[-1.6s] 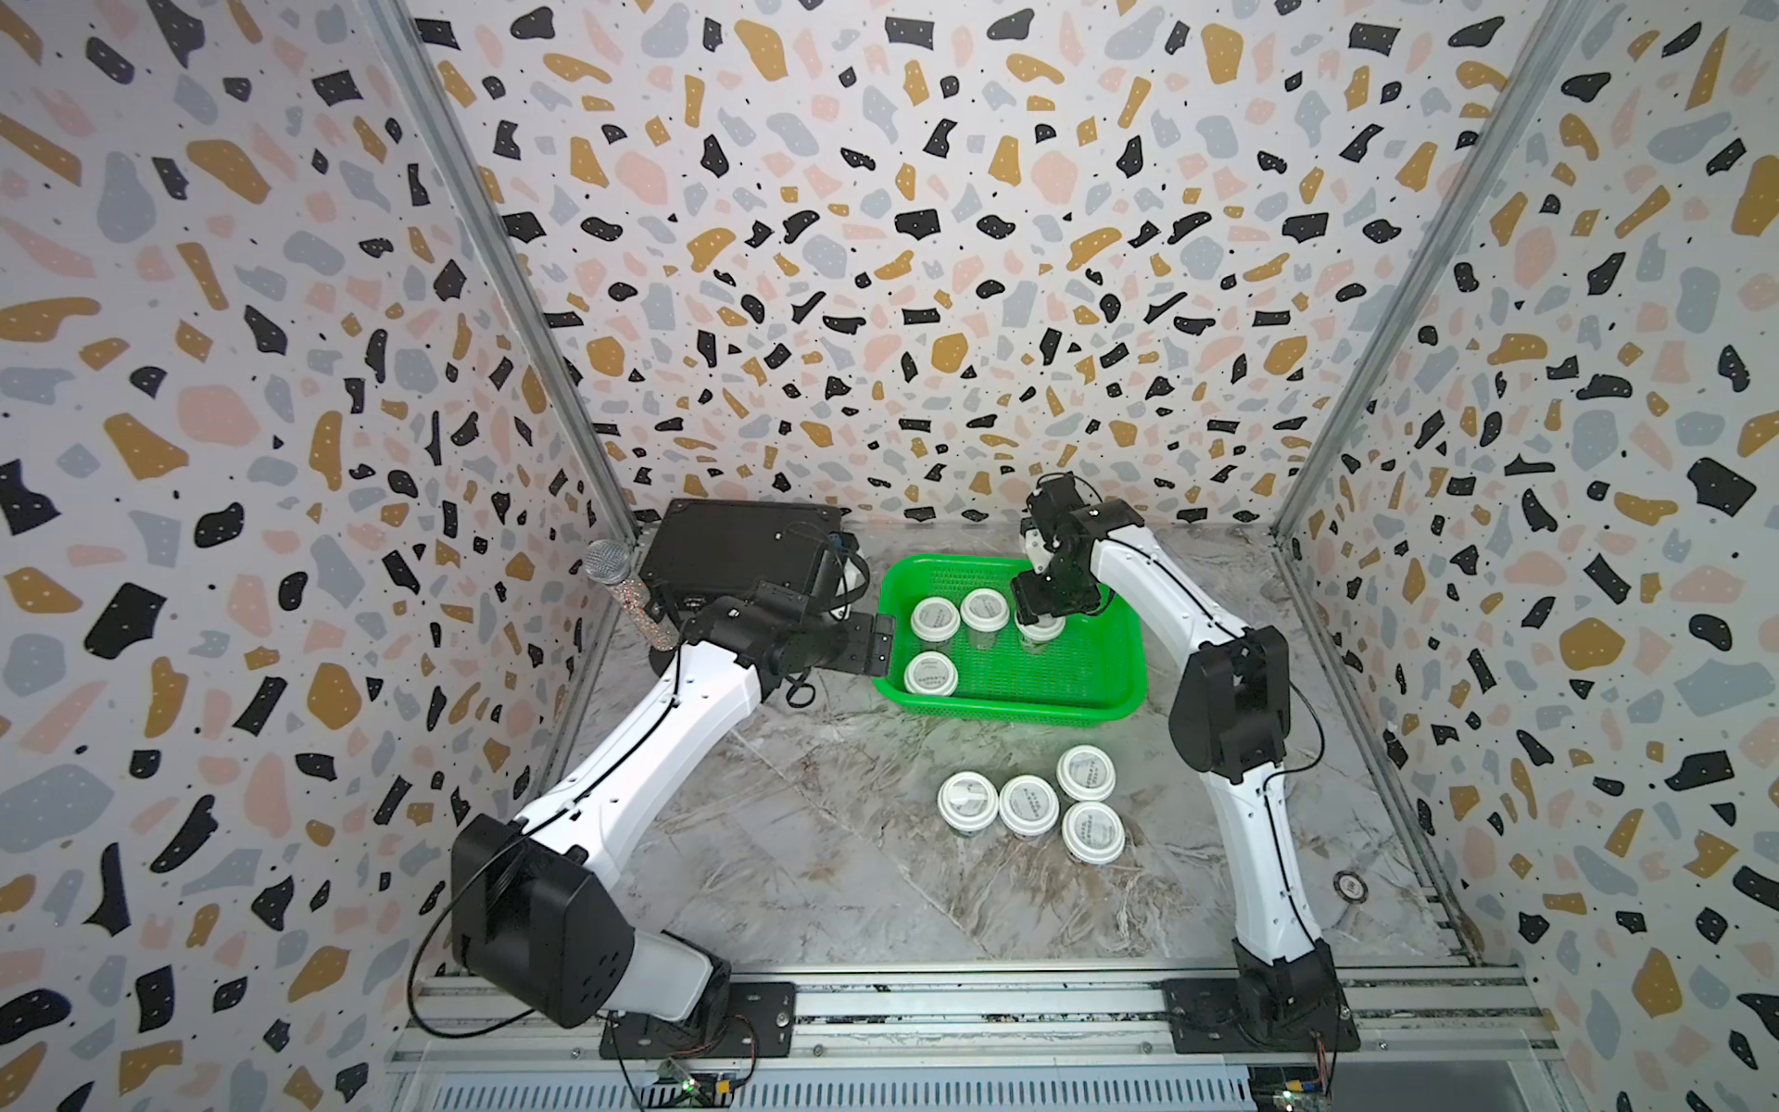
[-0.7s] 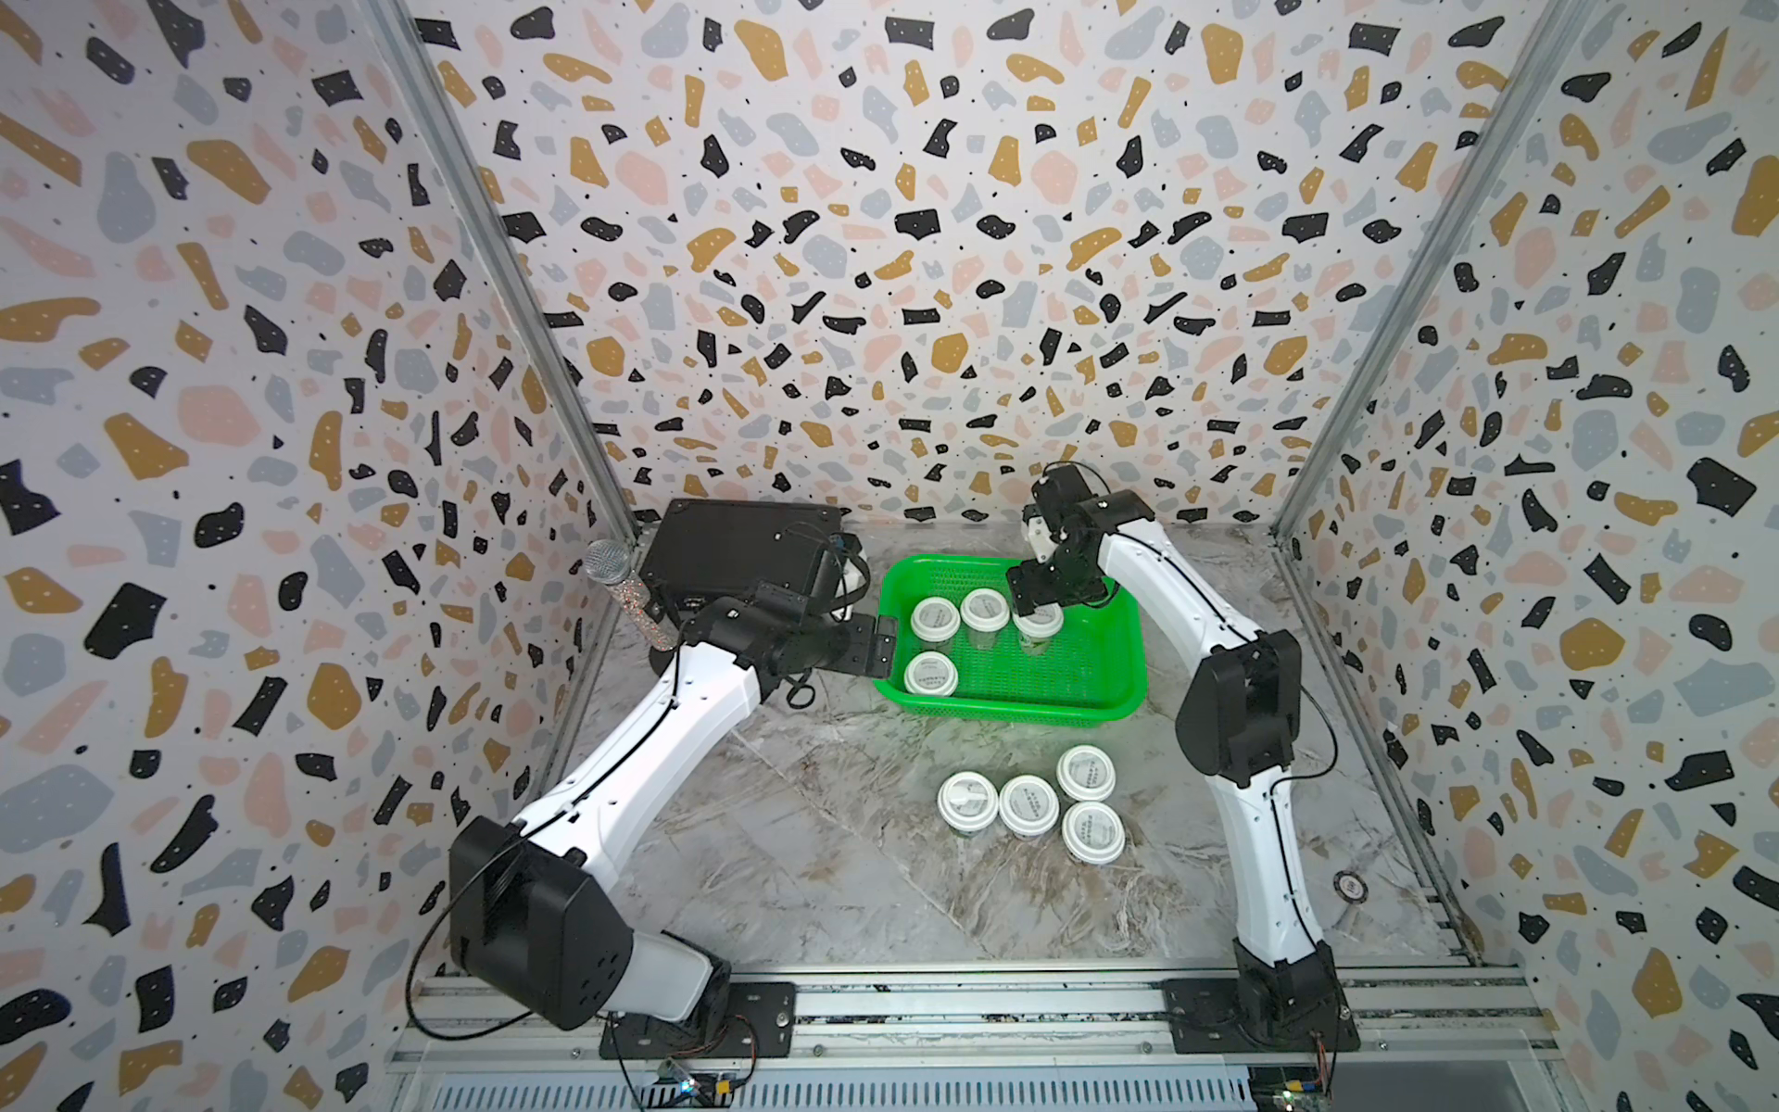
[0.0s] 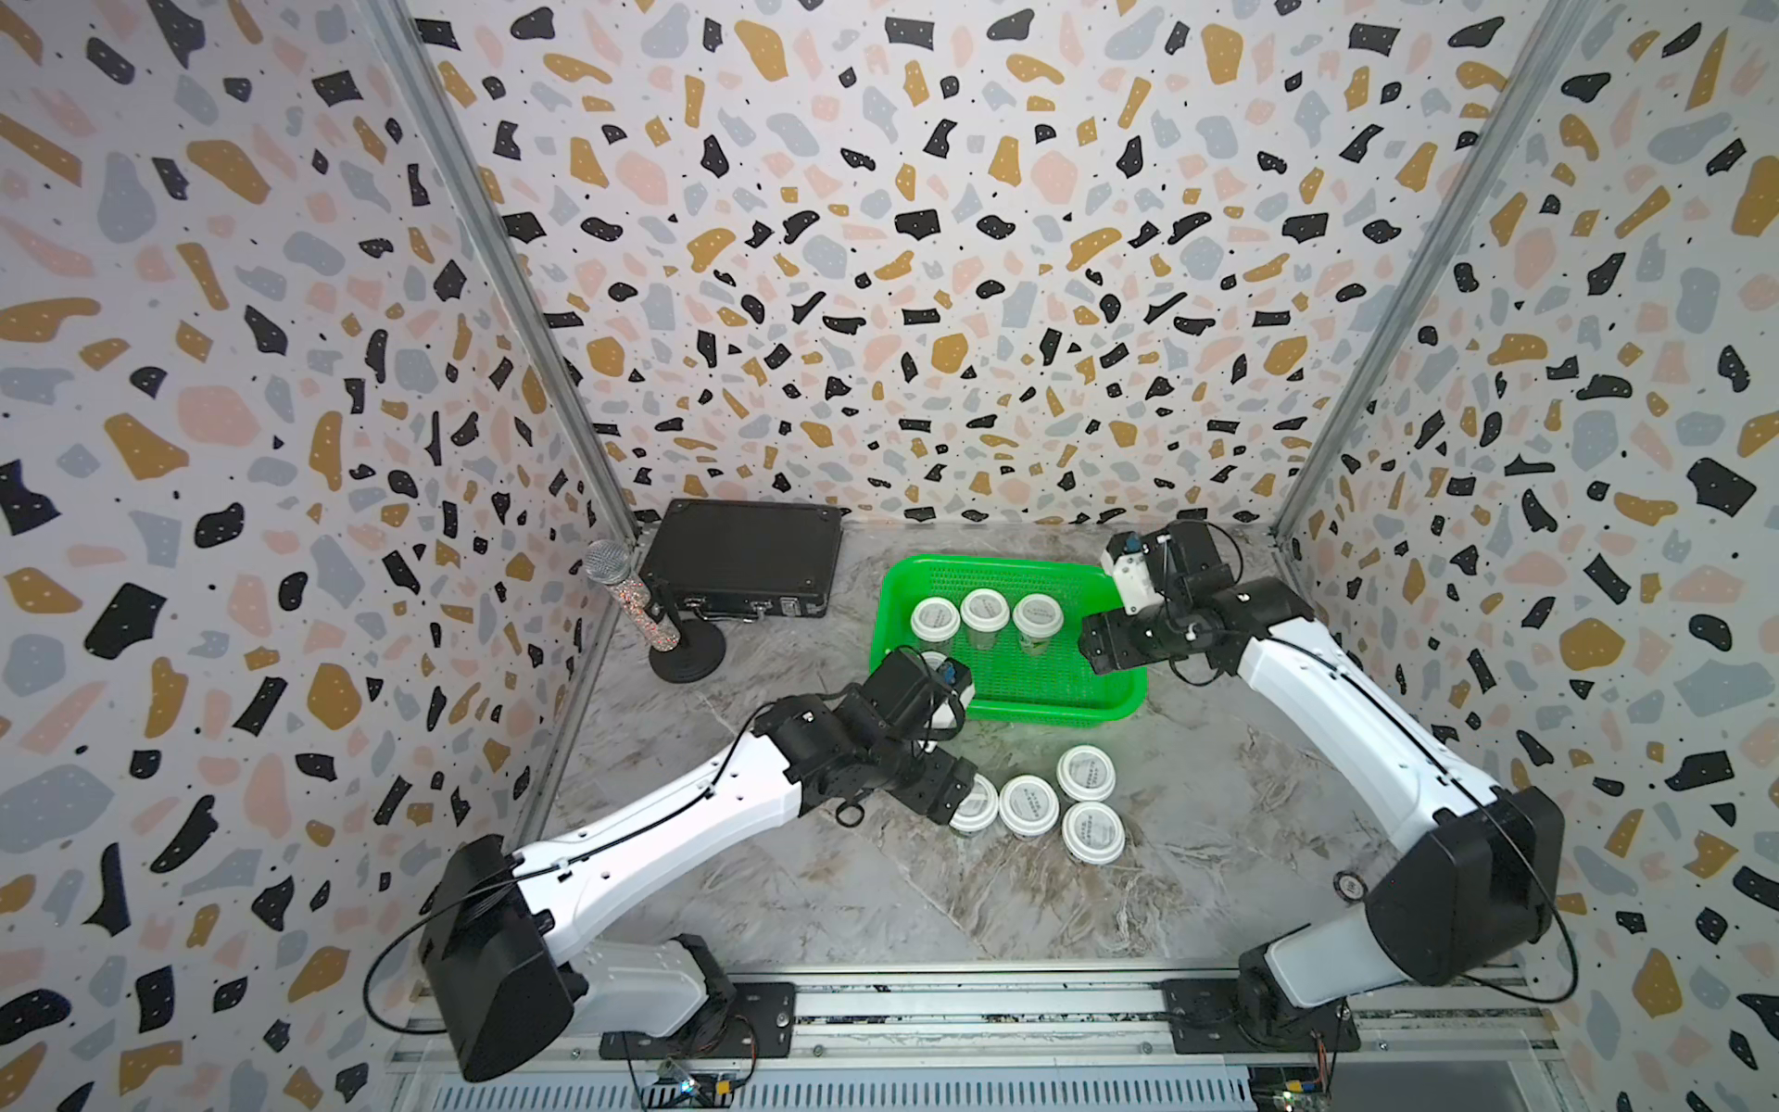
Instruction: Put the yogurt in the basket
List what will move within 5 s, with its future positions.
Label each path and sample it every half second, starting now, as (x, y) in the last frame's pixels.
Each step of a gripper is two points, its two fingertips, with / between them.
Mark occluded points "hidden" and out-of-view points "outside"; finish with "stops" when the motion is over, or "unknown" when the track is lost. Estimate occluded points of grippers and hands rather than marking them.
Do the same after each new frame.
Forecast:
white-lidded yogurt cup: (967, 801) hidden hidden hidden hidden (981, 737) hidden hidden hidden hidden hidden
left gripper: (976, 770)/(942, 823) (990, 783)/(959, 834) (1001, 790)/(967, 839) (1001, 790)/(969, 838) (999, 788)/(967, 835) (1001, 760)/(966, 809) (1012, 695)/(982, 745) (1029, 645)/(1006, 695) stops
right gripper: (1090, 673)/(1081, 620) (1104, 689)/(1094, 634) (1112, 698)/(1101, 642) (1112, 700)/(1101, 644) (1112, 701)/(1101, 645) (1114, 704)/(1102, 647) (1116, 708)/(1105, 649) stops

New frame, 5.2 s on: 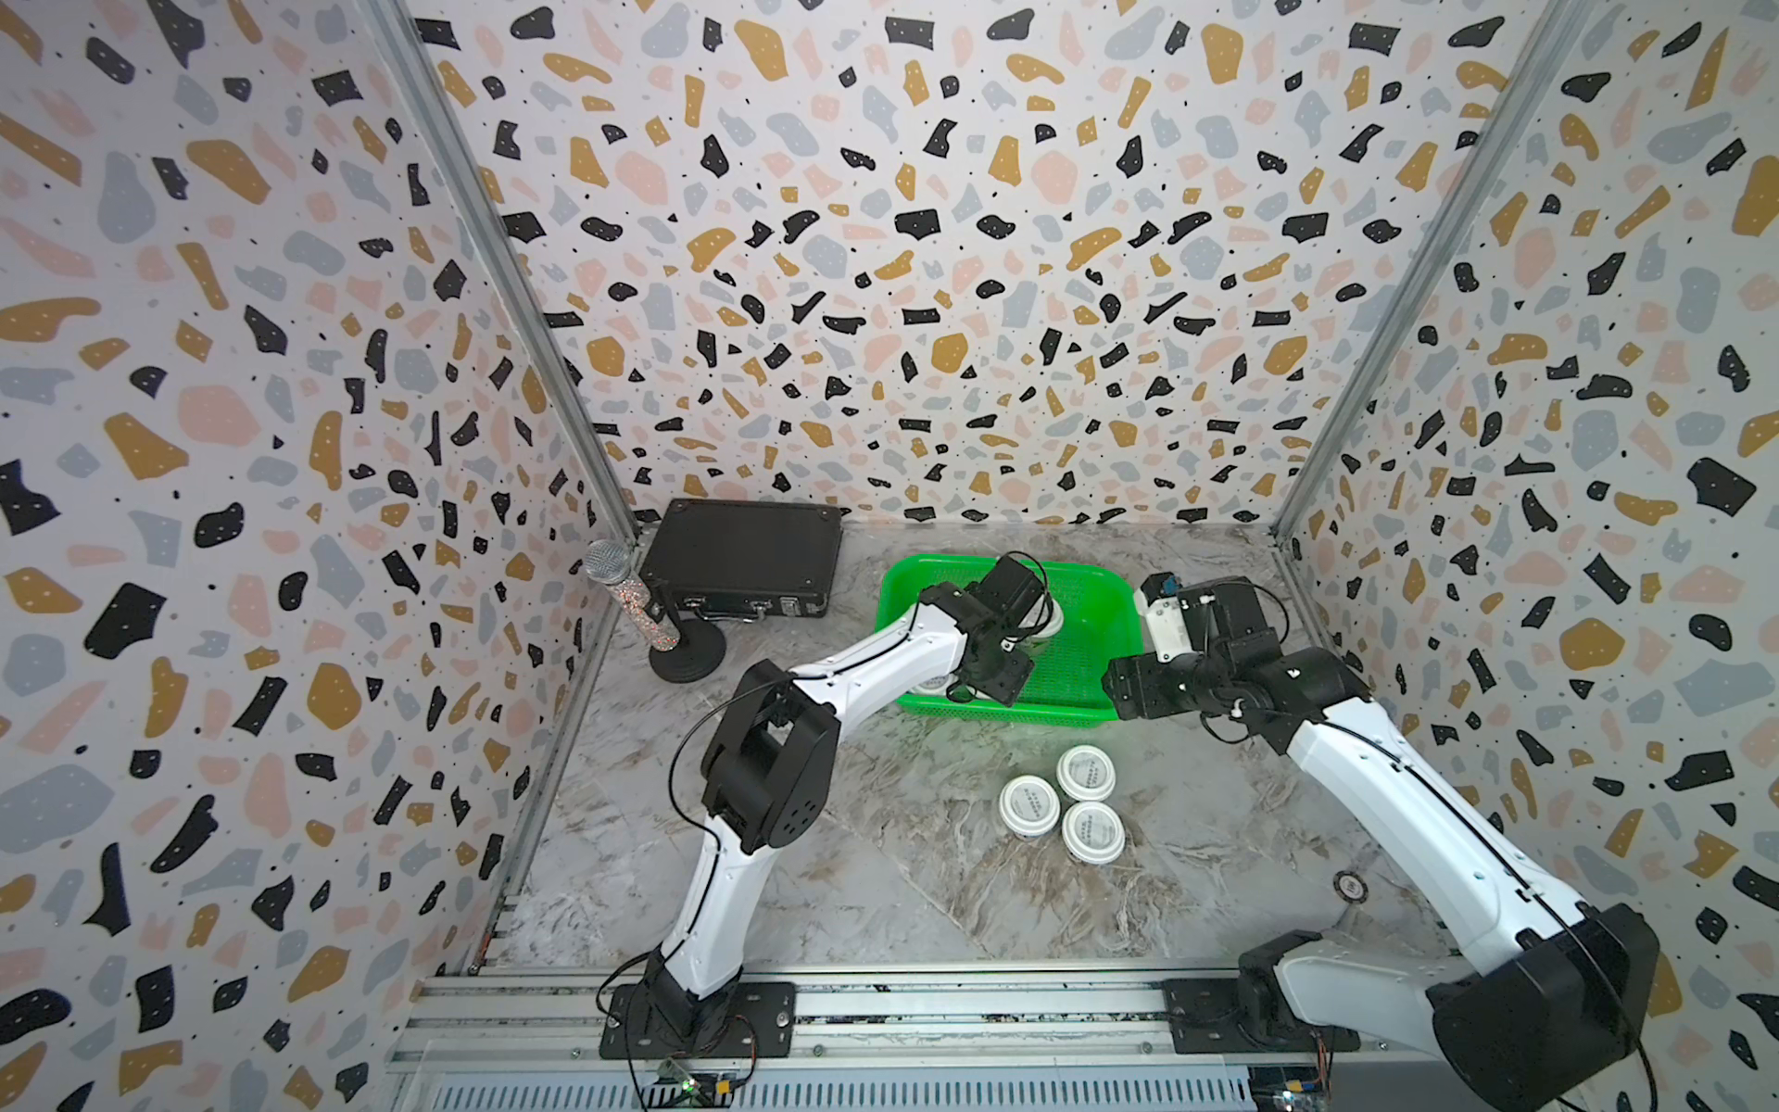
white-lidded yogurt cup: (1084, 773) (1084, 773) (1084, 773) (1084, 773) (1084, 773) (1084, 773) (1085, 773) (1086, 773) (1084, 751) (1070, 670) (1098, 611)
left gripper: (1026, 659)/(1001, 703) (1029, 656)/(1004, 706) (1040, 651)/(1015, 699) (1012, 635)/(991, 691) (937, 681)/(920, 740) stops
right gripper: (1117, 717)/(1106, 662) (1117, 718)/(1106, 662) (1115, 727)/(1102, 671) (1109, 758)/(1087, 706) (1097, 793)/(1072, 743) (1087, 797)/(1062, 748) (1086, 795)/(1062, 747) (1084, 793)/(1062, 745) (1088, 772)/(1065, 722) (1095, 698)/(1070, 648) (1109, 630)/(1093, 582)

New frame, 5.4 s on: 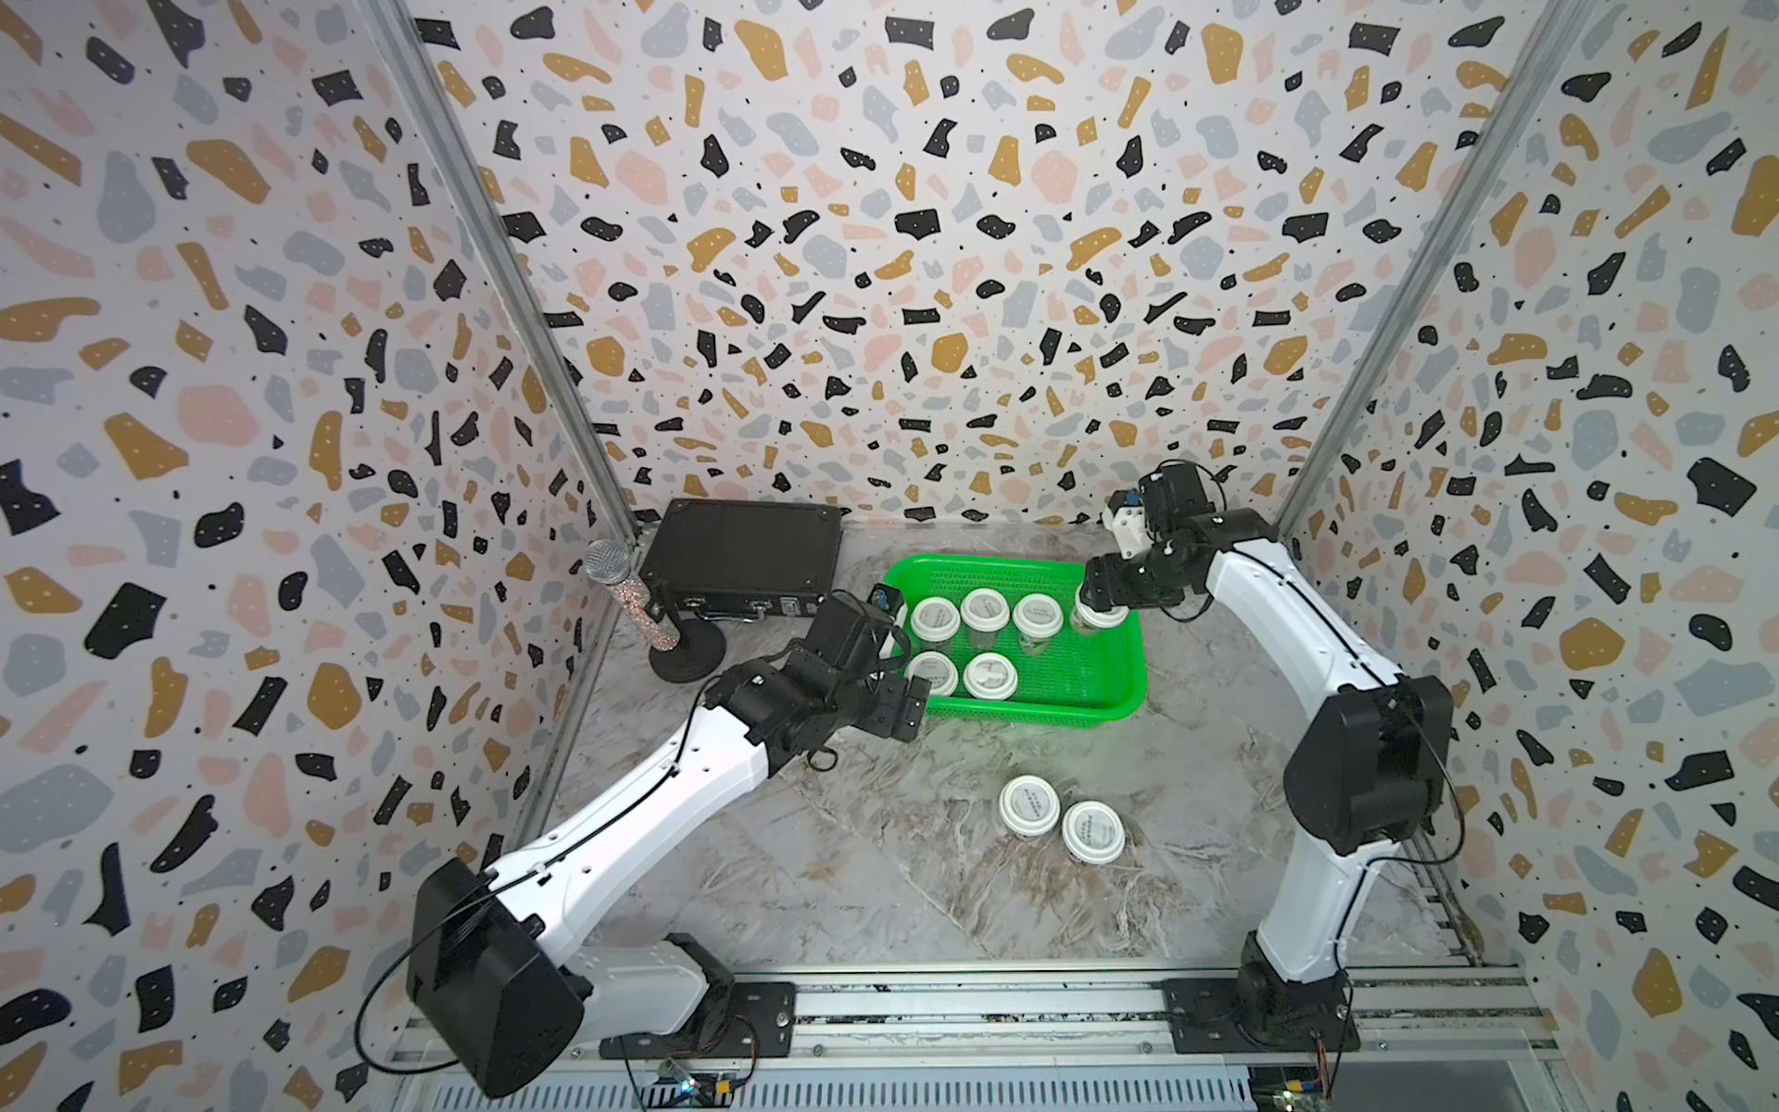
white-lidded yogurt cup: (1028, 803) (1028, 803) (1028, 803) (1028, 803) (1028, 803) (1028, 803) (1028, 803) hidden hidden hidden (1048, 734)
left gripper: (931, 684)/(915, 742) (931, 684)/(912, 742) (929, 684)/(912, 740) (928, 682)/(912, 739) (928, 681)/(912, 739) (1005, 760)/(970, 814) (1054, 793)/(1012, 844) (1064, 796)/(1027, 841) (1065, 795)/(1028, 840) (1067, 782)/(1029, 828) (1072, 749)/(1031, 798)
right gripper: (1092, 612)/(1087, 567) (1086, 616)/(1080, 574) (1079, 617)/(1073, 575) (1076, 617)/(1070, 572) (1090, 600)/(1084, 550) (1138, 661)/(1133, 606) (1159, 688)/(1151, 631) stops

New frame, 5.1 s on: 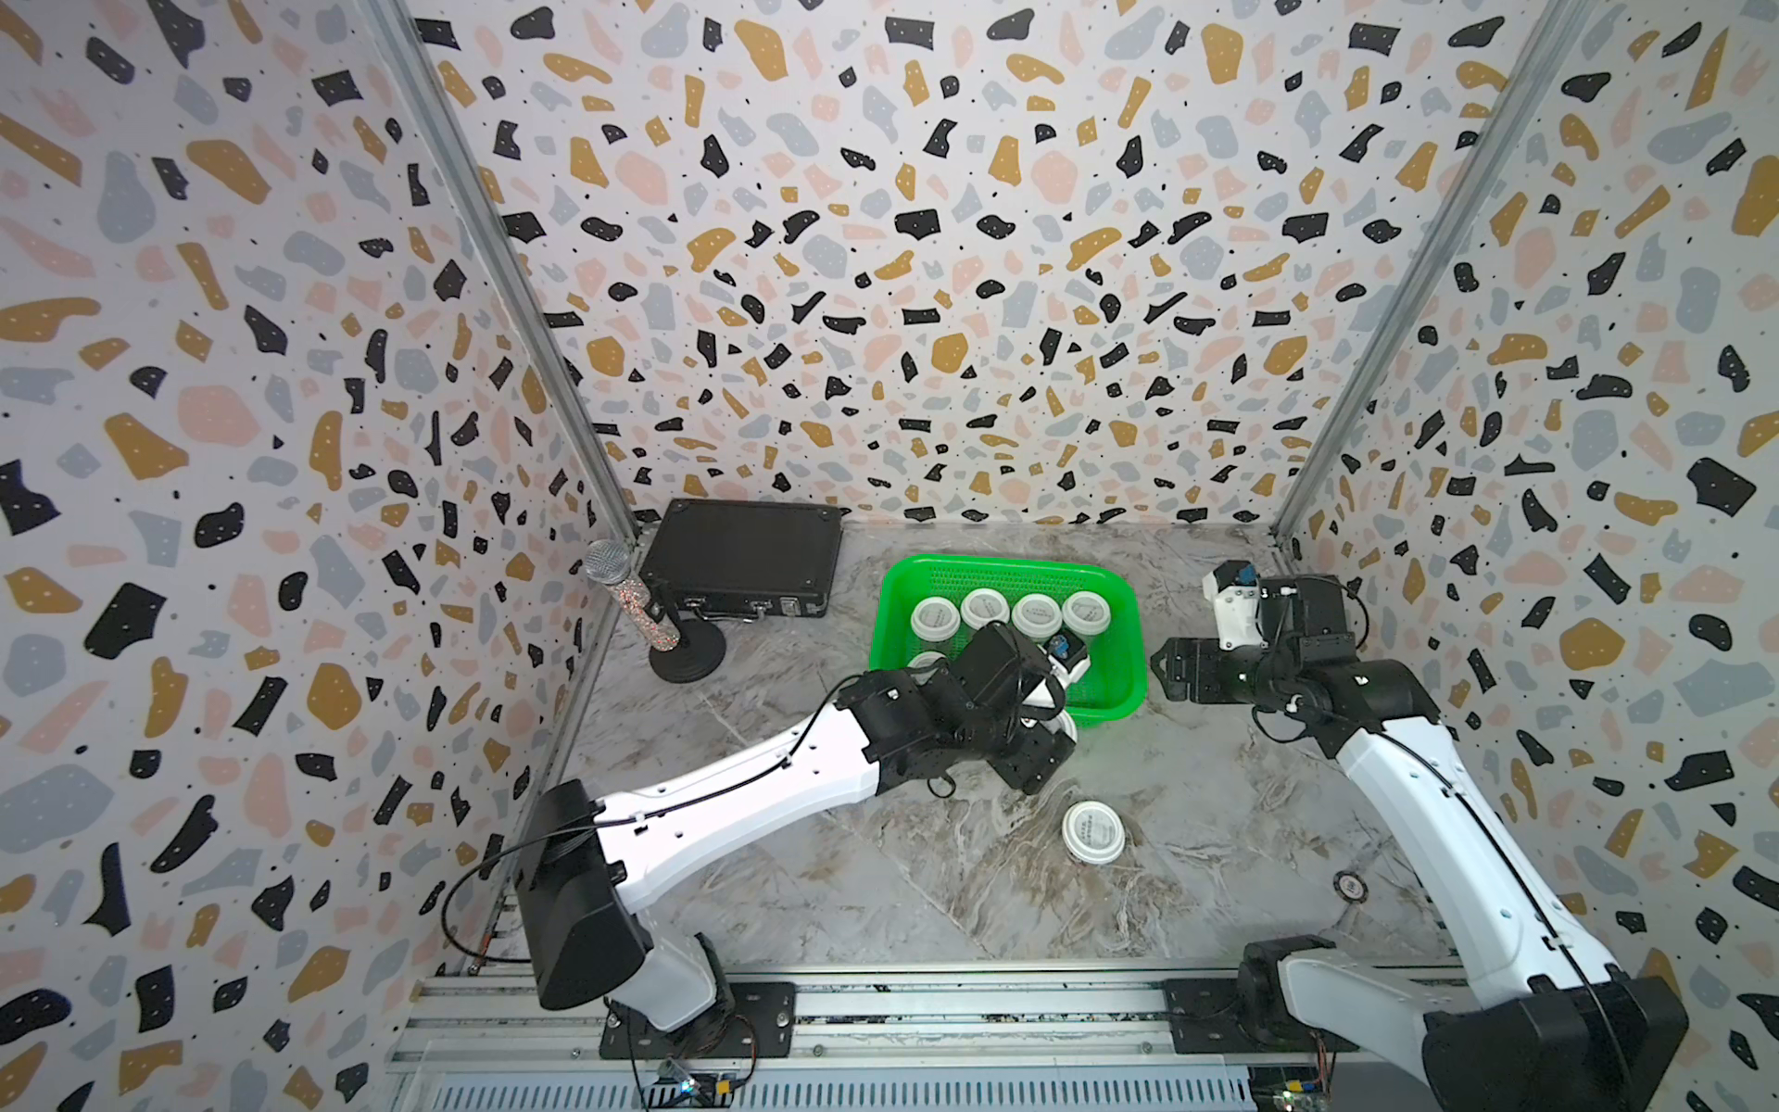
white-lidded yogurt cup: (1048, 734) hidden hidden hidden hidden hidden hidden hidden (1040, 678) stops
left gripper: (1073, 742)/(1031, 792) (1098, 653)/(1073, 703) (1109, 634)/(1084, 678) (1096, 643)/(1071, 686) (1087, 659)/(1062, 698) (1087, 659)/(1062, 698) (1084, 662)/(1059, 703) (1090, 664)/(1065, 712) (1095, 659)/(1070, 703) (1084, 637)/(1056, 687) (964, 664)/(946, 723)
right gripper: (1162, 701)/(1156, 642) (1167, 709)/(1162, 648) (1173, 714)/(1167, 653) (1167, 712)/(1161, 651) (1165, 712)/(1159, 651) (1165, 714)/(1159, 653) (1165, 714)/(1159, 653) (1165, 714)/(1159, 653) (1165, 714)/(1159, 653) (1154, 731)/(1142, 673) (1124, 790)/(1103, 739)

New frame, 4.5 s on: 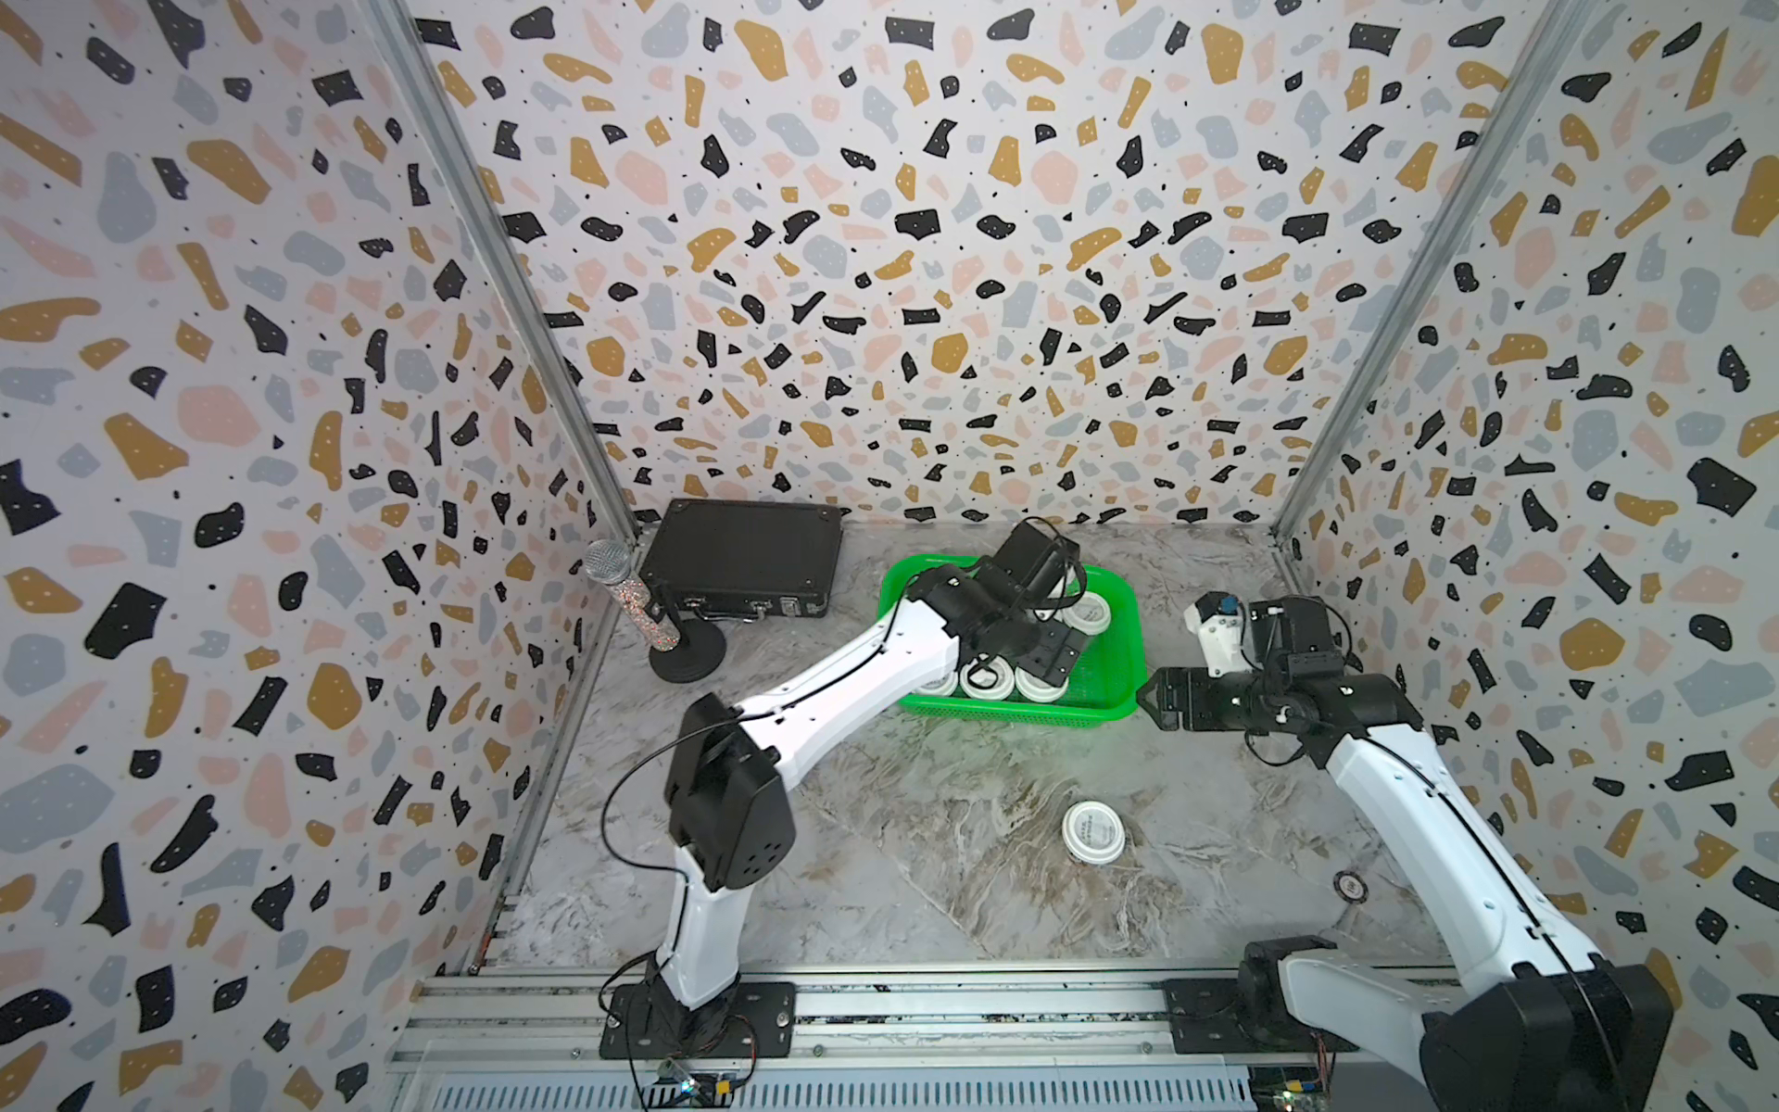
white-lidded yogurt cup: (1092, 831) (1092, 831) (1092, 831) (1092, 831) (1092, 831) (1092, 831) (1092, 821) (1078, 767) (1083, 674) (1102, 657) (1106, 663)
left gripper: (1084, 637)/(1056, 687) (964, 664)/(946, 723) (929, 674)/(914, 733) stops
right gripper: (1154, 731)/(1142, 673) (1124, 790)/(1103, 739) (1099, 832)/(1071, 782) (1092, 853)/(1062, 806) (1090, 856)/(1059, 809) (1090, 853)/(1062, 809) (1090, 846)/(1062, 799) (1087, 797)/(1059, 747) (1098, 697)/(1073, 649) (1097, 670)/(1084, 623) (1094, 671)/(1083, 627)

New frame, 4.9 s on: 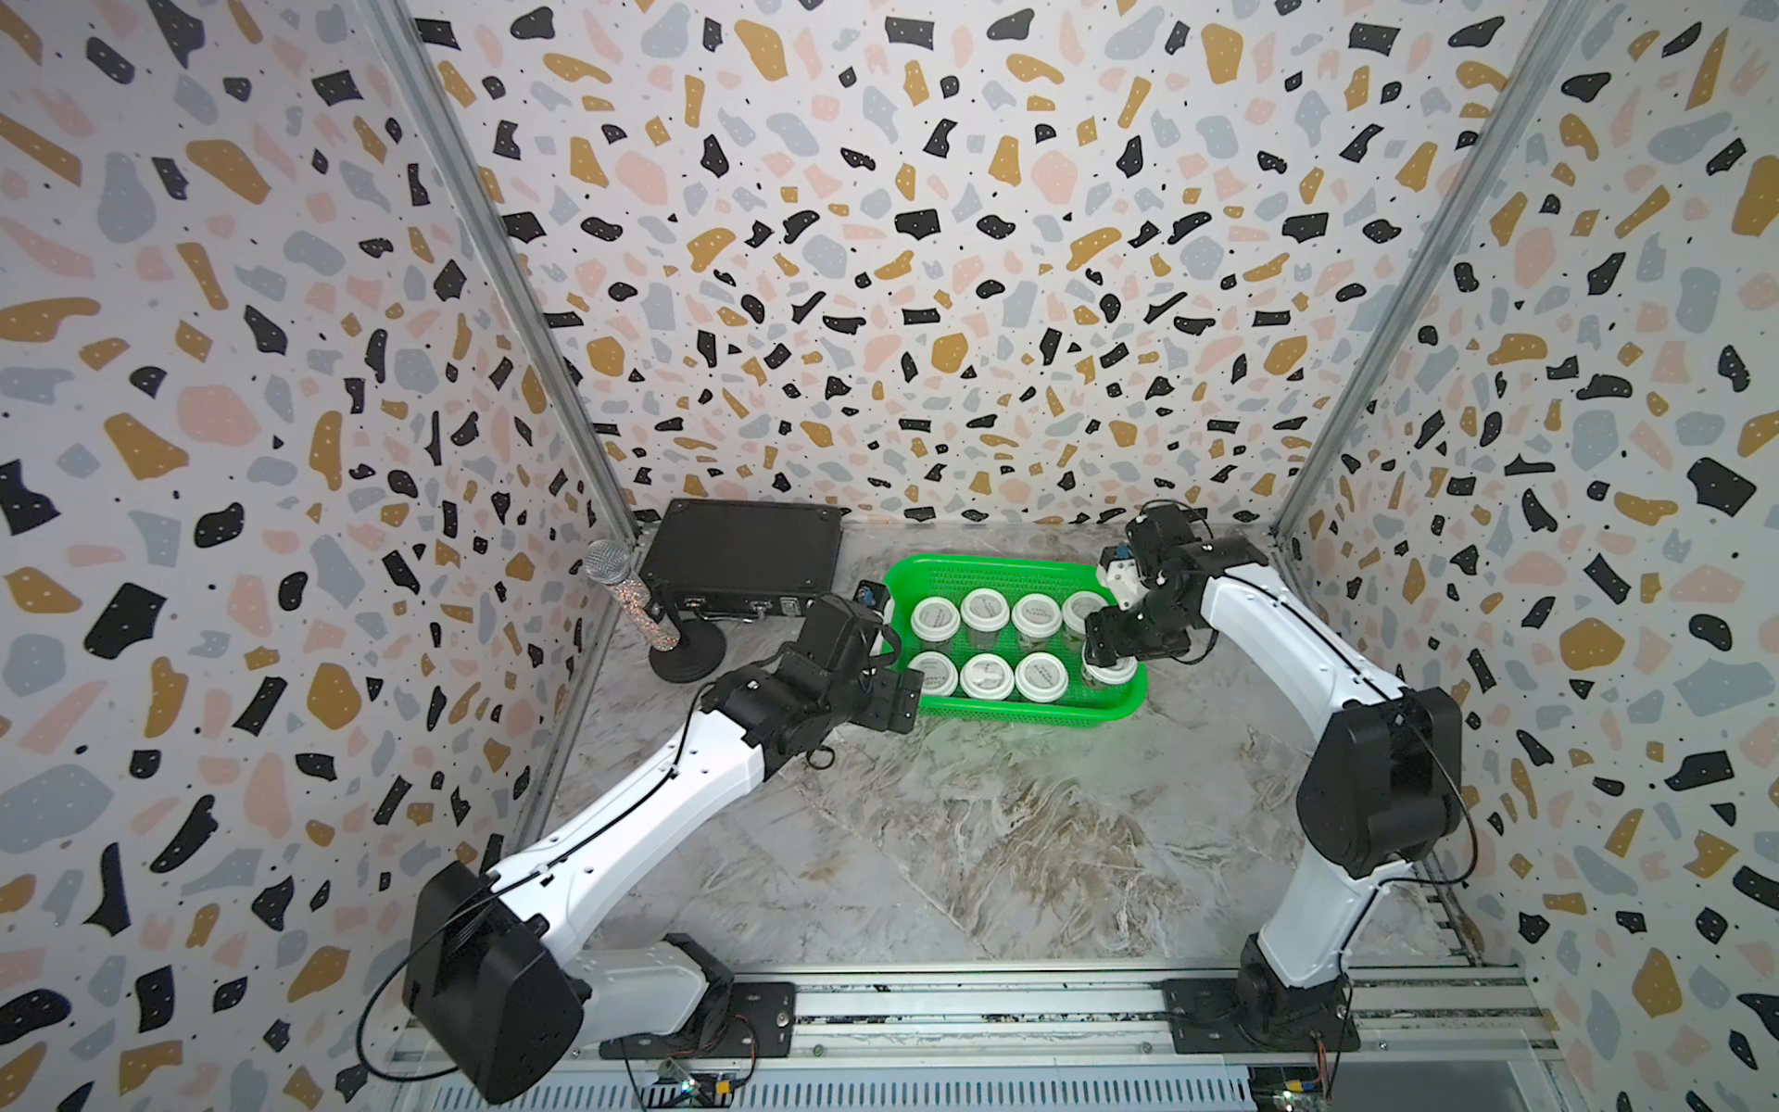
left gripper: (923, 673)/(909, 731) (923, 673)/(909, 731) (923, 673)/(909, 731) (923, 673)/(909, 731) (923, 673)/(909, 731) (920, 670)/(906, 729) (840, 641)/(875, 674) (720, 681)/(826, 701) (694, 694)/(802, 700) stops
right gripper: (1095, 670)/(1084, 625) (1090, 675)/(1077, 632) (1084, 681)/(1070, 639) (1081, 683)/(1066, 640) (1079, 681)/(1062, 632) (1102, 666)/(1088, 613) (1135, 685)/(1134, 635) (1173, 684)/(1279, 678) (1173, 689)/(1285, 689) (1168, 697)/(1279, 699) (1165, 706)/(1273, 706)

